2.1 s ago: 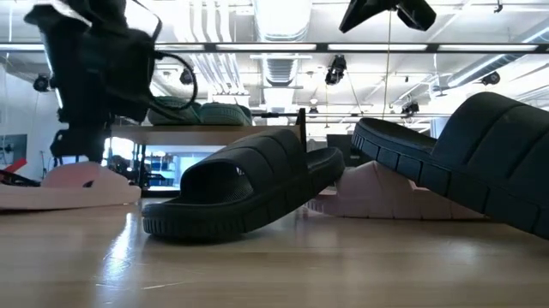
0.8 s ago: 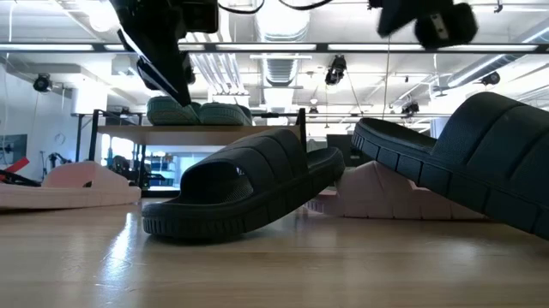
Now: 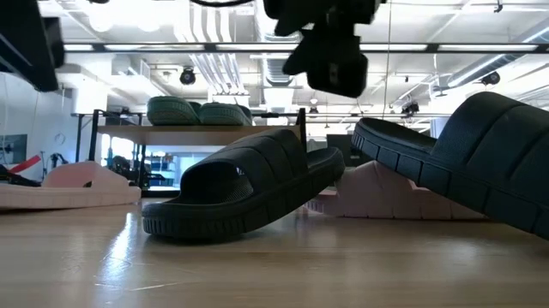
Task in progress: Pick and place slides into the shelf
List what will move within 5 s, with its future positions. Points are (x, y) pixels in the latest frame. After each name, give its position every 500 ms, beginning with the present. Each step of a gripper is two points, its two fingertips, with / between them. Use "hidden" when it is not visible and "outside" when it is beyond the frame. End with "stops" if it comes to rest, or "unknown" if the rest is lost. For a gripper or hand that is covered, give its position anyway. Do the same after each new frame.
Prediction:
black slide sandal: (244, 188) (244, 188) (252, 162) (261, 136) (269, 122) (207, 190) (204, 190) (209, 190) (229, 190) (240, 190) (240, 190)
robot's left gripper: (49, 86)/(44, 66) outside outside outside outside outside (48, 119)/(64, 111) (126, 180)/(138, 178) (197, 171)/(207, 168) (182, 140)/(189, 133) (142, 98)/(142, 84)
robot's right gripper: (276, 43)/(283, 72) (257, 117)/(270, 146) (243, 129)/(251, 146) (218, 134)/(218, 134) (242, 98)/(244, 101) (195, 143)/(204, 153) (205, 89)/(217, 100) (258, 51)/(263, 56) (269, 69)/(274, 73) (334, 73)/(335, 80) (503, 89)/(478, 113)

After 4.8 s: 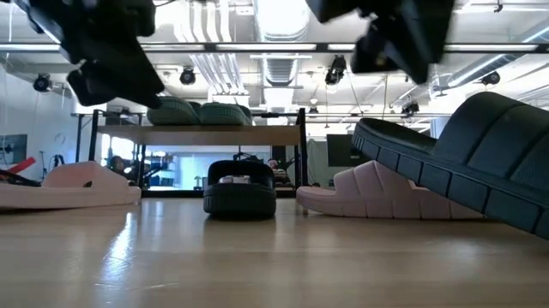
black slide sandal: (480, 164) (480, 167) (489, 137) (365, 129) (207, 126) (129, 156) (112, 199) (112, 200) (111, 199) (114, 194) (149, 188)
robot's left gripper: (158, 102)/(160, 89) (133, 114)/(134, 101) (135, 109)/(136, 94) (86, 108)/(87, 99) (71, 107)/(72, 102) (46, 167)/(48, 166) (57, 144)/(60, 142) (49, 87)/(48, 79) outside (62, 177)/(65, 175) (46, 110)/(50, 106)
robot's right gripper: (431, 67)/(421, 83) outside/(495, 154) (547, 78)/(544, 80) (256, 26)/(256, 26) (185, 88)/(186, 89) (112, 66)/(115, 71) (153, 30)/(168, 53) (251, 86)/(255, 96) (229, 94)/(233, 101) (234, 100)/(237, 107) (192, 88)/(199, 93)

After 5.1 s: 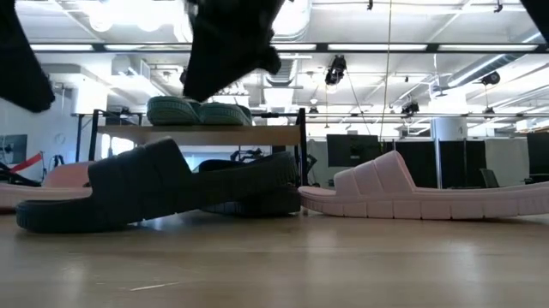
black slide sandal: (245, 191) (244, 191) (243, 191) (242, 191) (250, 190) (262, 190) (262, 190) (261, 190) (261, 190) (261, 190) (271, 190)
black slide sandal: (156, 187) (153, 191) (150, 194) (148, 198) (103, 200) (108, 197) (124, 196) (141, 196) (141, 192) (163, 192) (188, 191)
pink slide sandal: (420, 192) (420, 192) (420, 192) (420, 192) (423, 192) (436, 192) stops
robot's left gripper: (42, 114)/(45, 109) (46, 185)/(50, 184) (107, 142)/(111, 140) (7, 192)/(10, 187) (95, 214)/(98, 214) (61, 155)/(65, 150) (94, 213)/(97, 207) (173, 203)/(177, 200) (59, 110)/(61, 103) (90, 208)/(95, 205) (154, 201)/(158, 201)
robot's right gripper: (188, 99)/(195, 102) (177, 159)/(183, 160) (93, 81)/(104, 91) (183, 149)/(190, 150) (208, 184)/(213, 185) (266, 149)/(269, 148) (307, 205)/(308, 204) (256, 153)/(257, 153) (272, 105)/(273, 106) (294, 71)/(295, 71) (301, 83)/(302, 83)

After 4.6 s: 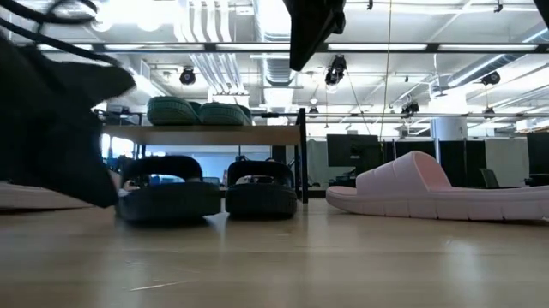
black slide sandal: (261, 190) (273, 190) (283, 191) stops
black slide sandal: (169, 192) (193, 191) (212, 190) stops
pink slide sandal: (439, 192) (439, 192) (439, 192) (439, 192) (439, 192) (441, 184) (346, 60) (166, 62) (148, 127) (149, 169) (147, 179)
robot's left gripper: (110, 205)/(115, 203) (162, 200)/(166, 200) (159, 164)/(162, 163) (134, 110)/(136, 107) (111, 109)/(112, 106) (101, 105)/(101, 101) (88, 75)/(89, 73) (31, 37)/(31, 37) outside (25, 55)/(24, 53) (61, 56)/(61, 46)
robot's right gripper: (294, 71)/(295, 71) (303, 86)/(304, 87) (370, 114)/(371, 114) (439, 96)/(439, 99) (459, 140)/(433, 128) (398, 187)/(385, 174) (351, 61)/(350, 61) (181, 89)/(181, 89) (167, 138)/(168, 138) (147, 135)/(170, 135) (194, 128)/(212, 128)

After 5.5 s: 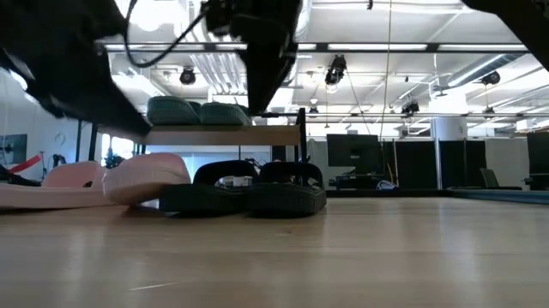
black slide sandal: (287, 191) (287, 191) (287, 191) (287, 191) (287, 191) (271, 191) (257, 190) (248, 190) stops
black slide sandal: (209, 190) (209, 190) (209, 190) (209, 190) (209, 190) (198, 189) (188, 189) (179, 189) (170, 189) stops
pink slide sandal: (147, 179) (147, 180) (145, 181) (144, 184) (142, 187) (137, 187) (129, 187) (118, 187) stops
robot's left gripper: (145, 133)/(147, 130) (95, 166)/(99, 167) (139, 155)/(141, 152) (117, 116)/(119, 108) (72, 139)/(73, 131) (82, 137)/(83, 128) (85, 141)/(86, 133) (85, 141)/(86, 134) outside outside outside
robot's right gripper: (252, 114)/(258, 112) (280, 77)/(288, 75) (357, 152)/(356, 147) (362, 146)/(362, 143) (320, 195)/(327, 194) (294, 188)/(296, 188) (322, 189)/(324, 187) (291, 187)/(292, 186) (330, 175)/(331, 175) (303, 165)/(305, 166) (300, 163)/(302, 164)

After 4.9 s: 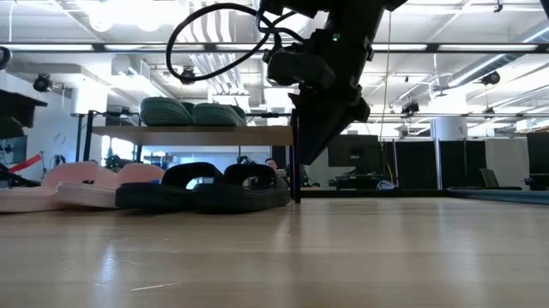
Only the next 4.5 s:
black slide sandal: (244, 190) (246, 190) (246, 190) (246, 190) (257, 189) (264, 188) stops
black slide sandal: (171, 189) (174, 189) (174, 189) (174, 189) (186, 188) (189, 188) (189, 188) (189, 188) (197, 188) (212, 187)
pink slide sandal: (112, 187) (120, 187) (120, 187) (120, 187) (122, 187) (123, 187) (132, 186) (139, 186) (143, 187) (149, 187)
pink slide sandal: (58, 189) (68, 188) (68, 188) (68, 188) (68, 188) (68, 188) (74, 188) (81, 187) stops
robot's left gripper: outside outside (39, 189)/(48, 186) (59, 167)/(65, 162) (67, 162)/(73, 158) (63, 170)/(69, 165) (73, 205)/(80, 201) (110, 182)/(114, 176) (92, 163)/(90, 154) (79, 180)/(77, 174)
robot's right gripper: (300, 164)/(302, 164) (293, 161)/(296, 161) (237, 134)/(241, 137) (205, 197)/(210, 200) (250, 207)/(254, 209) (264, 201)/(268, 202) (220, 168)/(224, 170) (168, 150)/(173, 154) (118, 193)/(123, 197) (193, 201)/(197, 202)

